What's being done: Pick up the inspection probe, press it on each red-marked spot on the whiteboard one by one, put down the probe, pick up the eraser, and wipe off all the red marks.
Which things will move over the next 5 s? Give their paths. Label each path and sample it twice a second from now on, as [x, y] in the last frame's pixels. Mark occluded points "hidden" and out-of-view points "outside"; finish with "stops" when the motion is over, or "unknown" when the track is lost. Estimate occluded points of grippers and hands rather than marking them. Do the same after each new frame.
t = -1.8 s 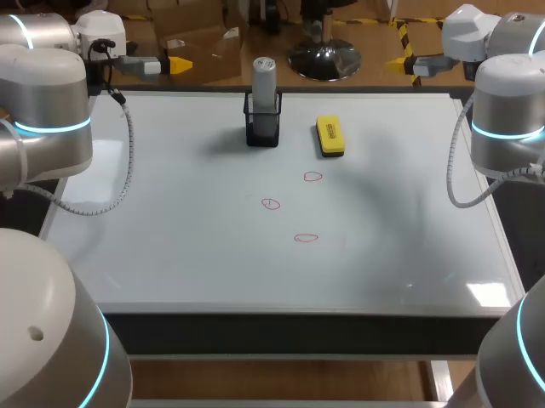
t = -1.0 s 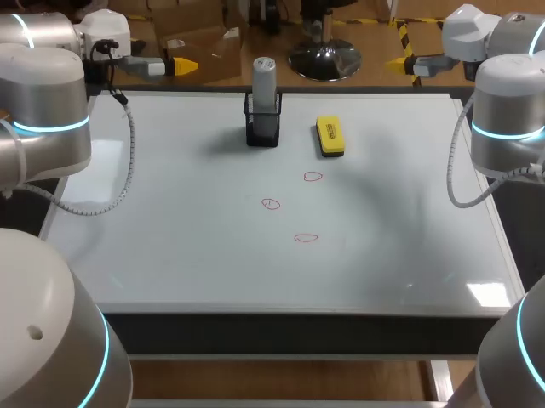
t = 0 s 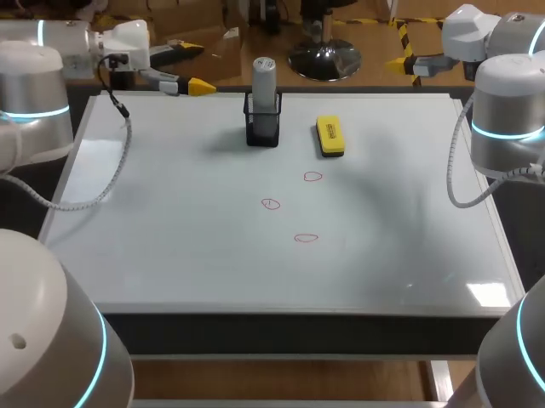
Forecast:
grey cylindrical inspection probe: [264, 99] [264, 99] [264, 99] [264, 99] [264, 99] [264, 99] [263, 84] [261, 68] [249, 53] [217, 50] [186, 65]
robot's left gripper: [209, 66] [229, 69] [253, 76] [269, 79] [275, 79] [272, 79] [270, 76] [270, 55] [259, 31] [222, 29] [188, 47]

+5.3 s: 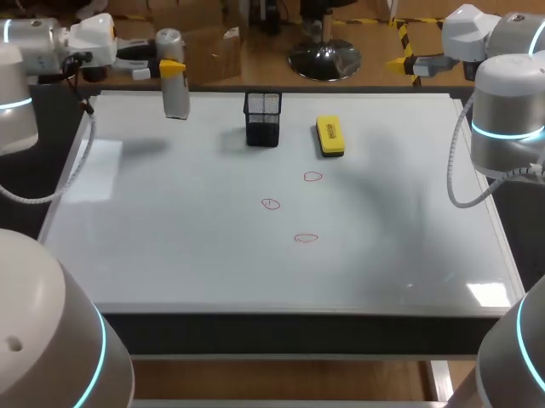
robot's right gripper: [413, 46] [413, 46] [396, 57] [383, 70] [375, 76] [374, 74] [363, 78] [351, 91] [347, 105] [341, 114] [338, 114]

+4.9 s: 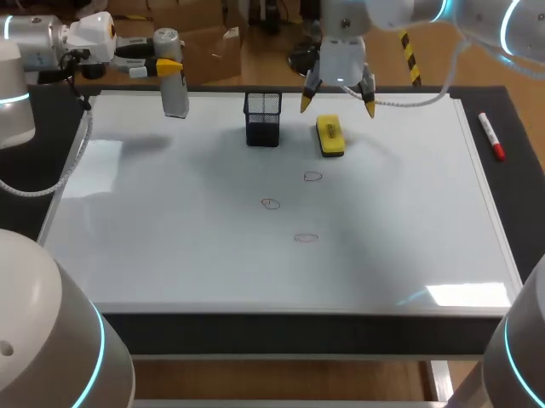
yellow whiteboard eraser: [330, 136] [330, 136] [330, 136] [330, 136] [330, 136] [354, 139] [377, 141] [416, 158] [434, 166] stops
robot's right gripper: [338, 115] [336, 115] [329, 127] [330, 130] [332, 133] [347, 126] [382, 138] [422, 155] [440, 163] stops

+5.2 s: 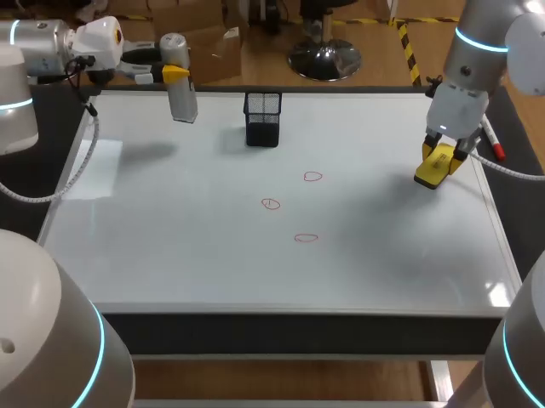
grey cylindrical inspection probe: [179, 78] [201, 103] [227, 137] [246, 157] [261, 165] [267, 168] [271, 170] [270, 170] [269, 170] [262, 166] [233, 145]
robot's left gripper: [183, 59] [206, 83] [235, 118] [255, 140] [270, 148] [278, 152] [280, 153] [277, 155] [276, 155] [276, 153] [251, 133]

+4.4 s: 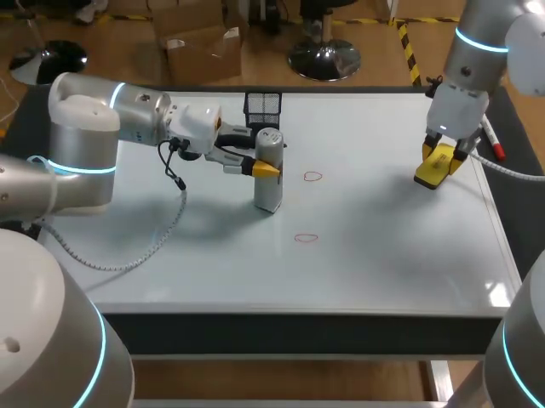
grey cylindrical inspection probe: [268, 170] [239, 149] [209, 128] [183, 117] [157, 105] stops
yellow whiteboard eraser: [435, 167] [435, 167] [435, 167] [435, 167] [435, 167] [425, 170] [414, 173] [357, 177] [300, 187] [267, 194] [256, 197]
robot's left gripper: [276, 155] [260, 138] [214, 111] [177, 93] [161, 88] stops
robot's right gripper: [441, 164] [441, 164] [441, 164] [441, 164] [441, 164] [441, 164] [421, 170] [360, 174] [301, 185] [266, 191] [255, 192]

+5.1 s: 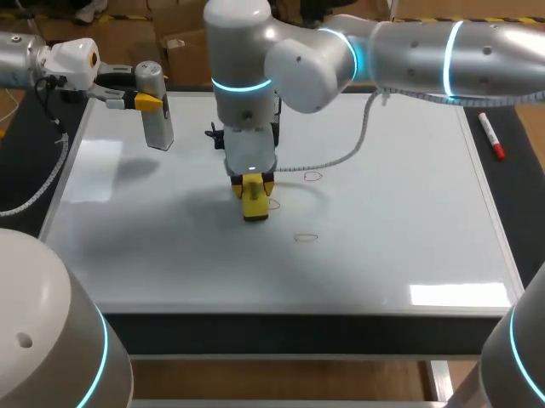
grey cylindrical inspection probe: [154, 105] [154, 105] [154, 105] [154, 105] [154, 105] [154, 105] [154, 105] [154, 105] [154, 105] [166, 108] [197, 115]
yellow whiteboard eraser: [254, 197] [265, 199] [277, 201] [290, 197] [317, 182] [379, 177] [430, 180] [447, 187] stops
robot's left gripper: [158, 88] [158, 88] [158, 88] [158, 88] [158, 88] [158, 88] [158, 88] [158, 88] [158, 88] [160, 88] [185, 95]
robot's right gripper: [255, 193] [260, 195] [276, 197] [290, 195] [316, 177] [386, 169] [440, 179] [453, 185] stops

